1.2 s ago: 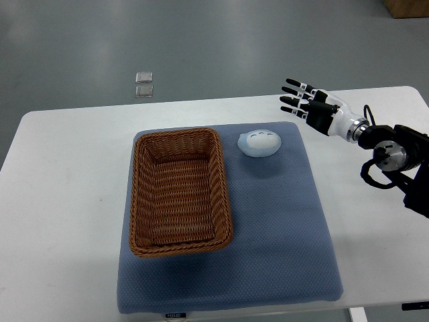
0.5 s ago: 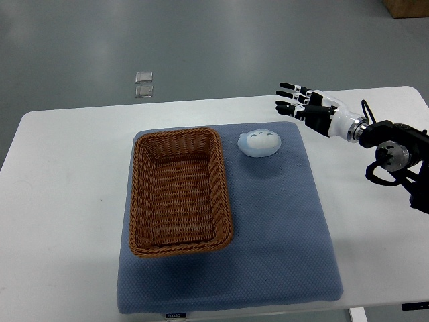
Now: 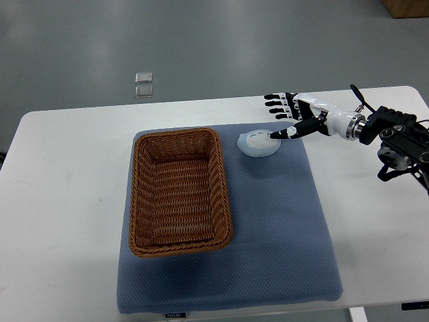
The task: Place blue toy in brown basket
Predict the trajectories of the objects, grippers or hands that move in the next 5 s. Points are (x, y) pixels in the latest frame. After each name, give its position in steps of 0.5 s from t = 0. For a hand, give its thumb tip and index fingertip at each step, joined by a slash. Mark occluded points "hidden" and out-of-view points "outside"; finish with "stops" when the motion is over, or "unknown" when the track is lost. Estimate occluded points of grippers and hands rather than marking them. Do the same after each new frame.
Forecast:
light blue plush toy: (259, 143) (259, 143) (259, 143) (248, 138) (233, 132) (218, 126) (180, 162) (167, 191) (172, 211) (174, 221) (176, 223)
black and white robot hand: (271, 135)/(276, 117) (269, 148)/(264, 115) (255, 161)/(242, 129) (240, 156)/(226, 129) (225, 147)/(213, 123) (210, 137)/(199, 118) (172, 174)/(159, 156) (162, 204)/(138, 181) (169, 185)/(147, 149) (207, 144)/(198, 118) (253, 113)/(251, 104)

